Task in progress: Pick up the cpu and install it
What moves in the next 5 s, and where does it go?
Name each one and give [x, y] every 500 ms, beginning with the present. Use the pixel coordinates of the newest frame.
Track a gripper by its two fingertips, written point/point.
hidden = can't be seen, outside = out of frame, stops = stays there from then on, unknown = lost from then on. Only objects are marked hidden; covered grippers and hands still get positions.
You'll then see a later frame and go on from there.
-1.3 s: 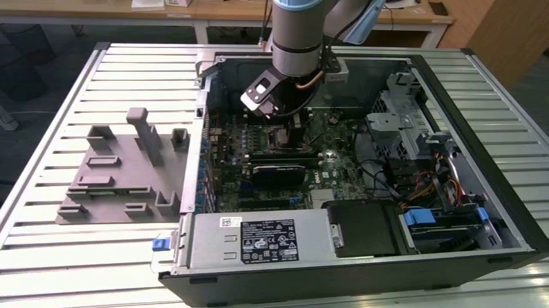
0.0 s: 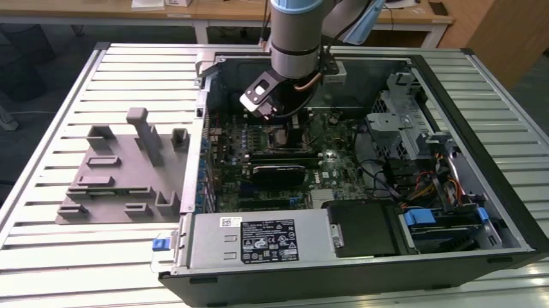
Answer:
gripper: [290, 150]/[287, 135] [289, 150]/[287, 135] [289, 151]/[287, 135] [289, 151]/[287, 135] [289, 152]/[287, 133] [289, 151]/[286, 131] [289, 150]/[286, 130] [289, 149]/[286, 129] [290, 142]/[287, 122] [290, 140]/[288, 124] [290, 137]/[288, 126]

